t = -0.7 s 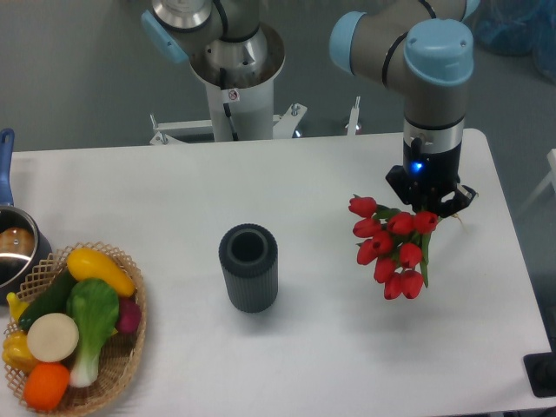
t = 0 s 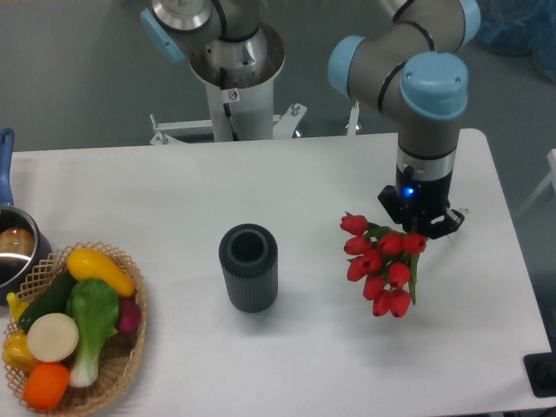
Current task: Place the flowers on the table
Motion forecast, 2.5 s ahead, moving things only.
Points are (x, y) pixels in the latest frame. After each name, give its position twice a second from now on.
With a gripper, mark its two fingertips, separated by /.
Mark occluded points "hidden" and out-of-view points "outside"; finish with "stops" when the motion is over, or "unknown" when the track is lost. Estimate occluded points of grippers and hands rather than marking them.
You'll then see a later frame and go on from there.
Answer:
red tulip bouquet: (387, 260) (379, 281) (373, 296) (369, 300) stops
gripper: (418, 244)/(414, 242) (408, 267)/(404, 265) (403, 284)/(397, 280) (409, 288)/(385, 272) (419, 285)/(375, 259) (438, 263)/(388, 245)

